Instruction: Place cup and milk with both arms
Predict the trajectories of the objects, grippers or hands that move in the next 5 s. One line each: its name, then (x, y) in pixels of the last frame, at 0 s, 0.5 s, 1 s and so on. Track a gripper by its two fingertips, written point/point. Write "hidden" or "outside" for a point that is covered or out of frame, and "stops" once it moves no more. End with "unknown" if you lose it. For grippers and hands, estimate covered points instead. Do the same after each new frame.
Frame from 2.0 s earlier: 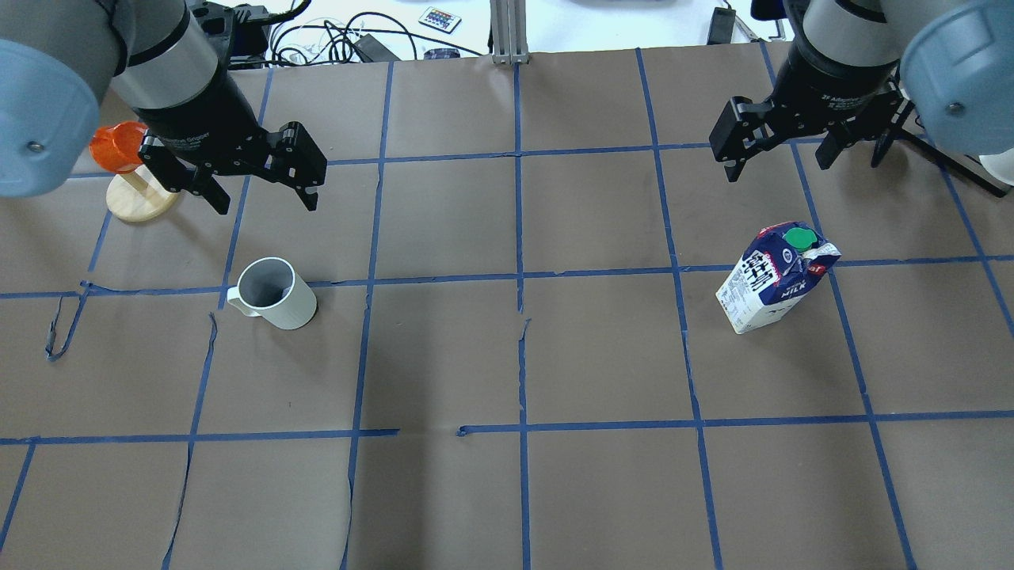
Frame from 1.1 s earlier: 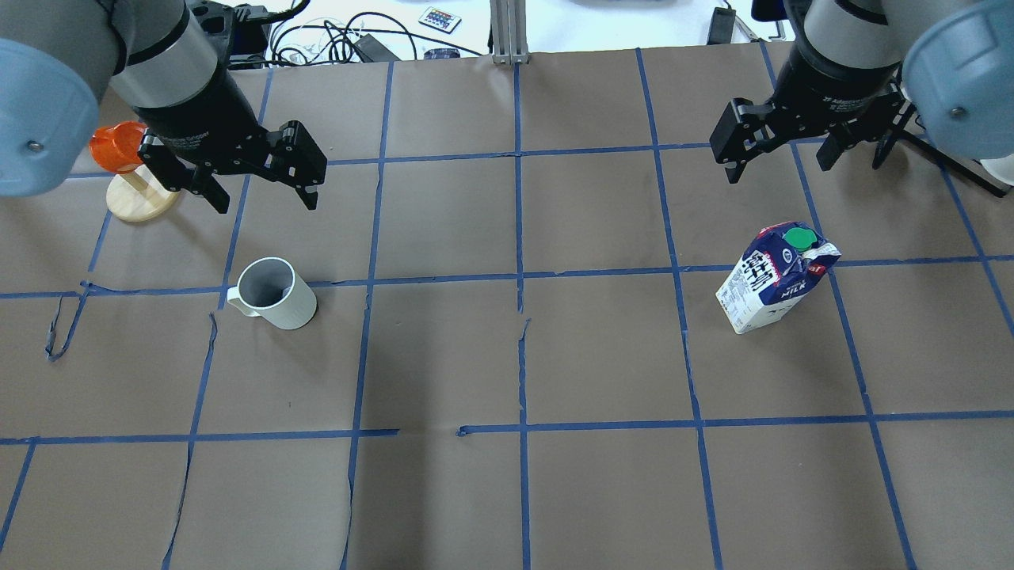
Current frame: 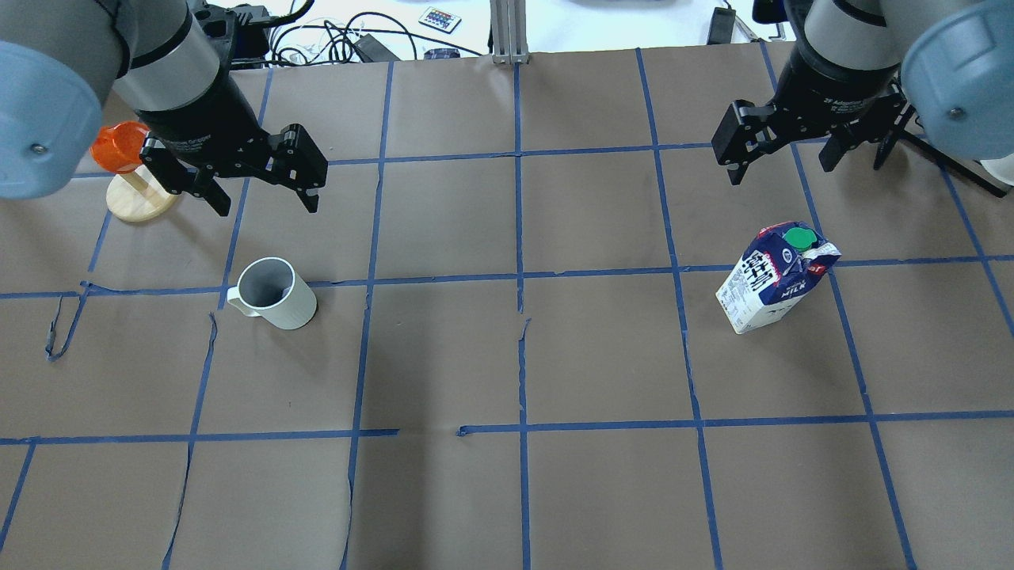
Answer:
white mug: (276, 293) (276, 293) (276, 293) (276, 293) (276, 293) (276, 293) (276, 293) (276, 293) (276, 299) (280, 303) (314, 266)
blue and white milk carton: (775, 277) (775, 277) (775, 277) (775, 277) (775, 277) (775, 277) (775, 277) (775, 277) (775, 277) (775, 277) (783, 257)
robot's left gripper: (231, 210)/(312, 205) (232, 210)/(313, 205) (232, 210)/(312, 205) (232, 210)/(312, 205) (233, 212)/(313, 207) (250, 246)/(324, 242) (258, 289)/(319, 290) (270, 294)/(326, 297) (292, 296)/(313, 298) (301, 293)/(304, 293) (324, 257)/(327, 257)
robot's right gripper: (736, 177)/(821, 165) (739, 177)/(824, 165) (755, 184)/(838, 170) (781, 213)/(857, 193) (761, 237)/(828, 216) (769, 253)/(833, 233) (774, 260)/(833, 243) (767, 256)/(826, 239) (768, 252)/(820, 238) (778, 247)/(807, 239) (785, 225)/(811, 218)

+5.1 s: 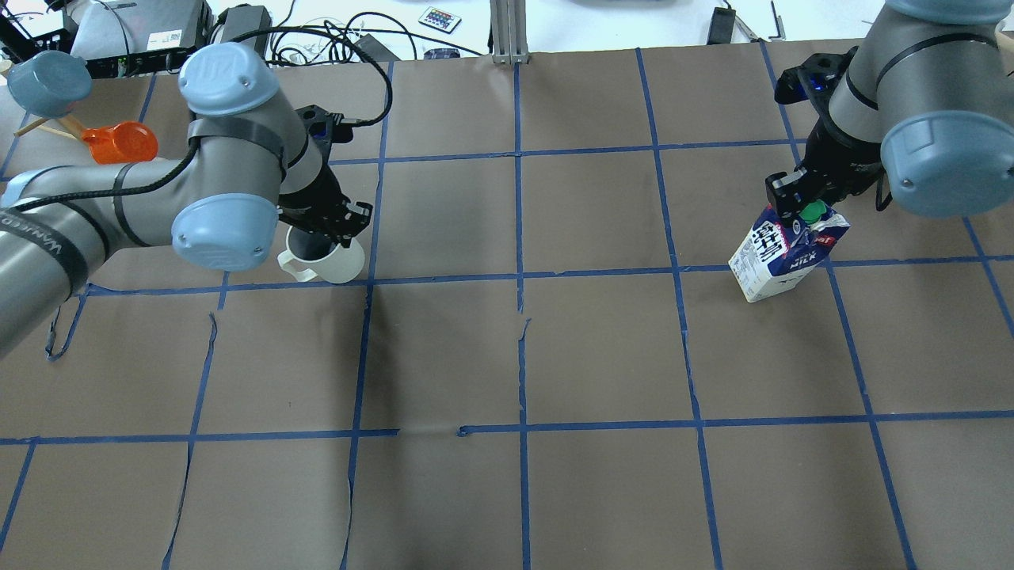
white mug: (325, 253) (398, 210) (459, 197) (493, 196) (510, 197) stops
blue and white milk carton: (786, 250) (786, 246) (780, 242) (776, 236) (763, 224) (711, 200) (647, 185) (611, 190) (586, 188) (570, 183) (566, 178)
robot's left gripper: (343, 241)/(346, 241) (419, 192)/(422, 192) (497, 181)/(499, 181) (531, 192)/(534, 193) (523, 189)/(546, 192) (470, 169)/(528, 171) (383, 179)/(448, 184) (324, 210)/(392, 215) (292, 227)/(363, 233) (269, 207)/(347, 209) (260, 176)/(340, 175)
robot's right gripper: (786, 220)/(813, 213) (787, 214)/(814, 207) (780, 209)/(807, 204) (777, 202)/(804, 197) (770, 194)/(797, 190) (717, 165)/(744, 164) (644, 143)/(670, 146) (597, 152)/(624, 156) (576, 157)/(601, 160) (561, 148)/(586, 150) (554, 145)/(584, 147)

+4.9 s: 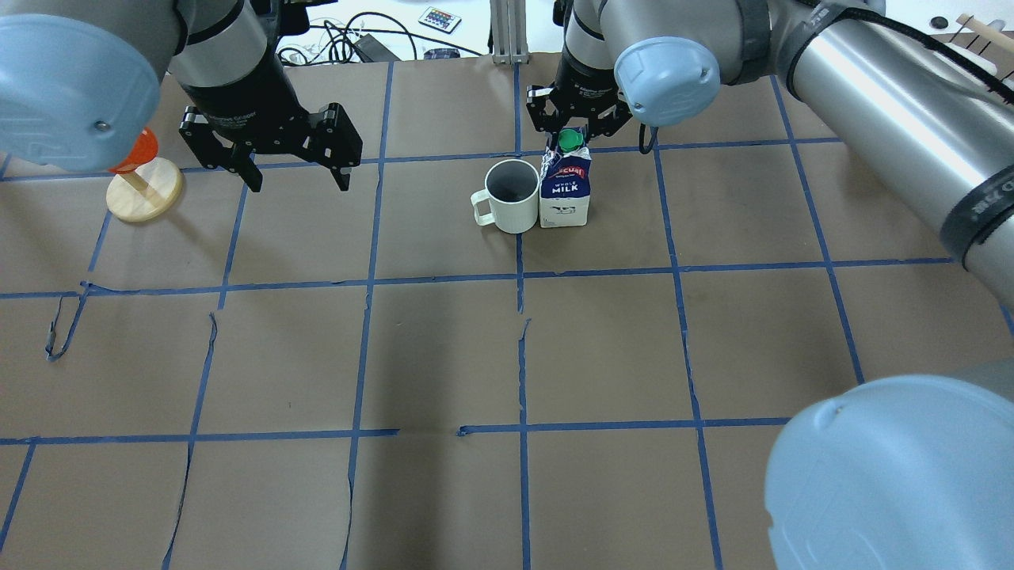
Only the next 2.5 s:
robot's left gripper: (263, 186)/(343, 184) (261, 162)/(341, 163) (264, 152)/(343, 151) (271, 154)/(349, 151) (269, 162)/(348, 160) (265, 163)/(344, 160)
robot's right gripper: (556, 145)/(582, 147) (545, 133)/(603, 137) (585, 125)/(655, 128) (660, 157)/(739, 159) (667, 177)/(747, 174) (666, 173)/(747, 168)

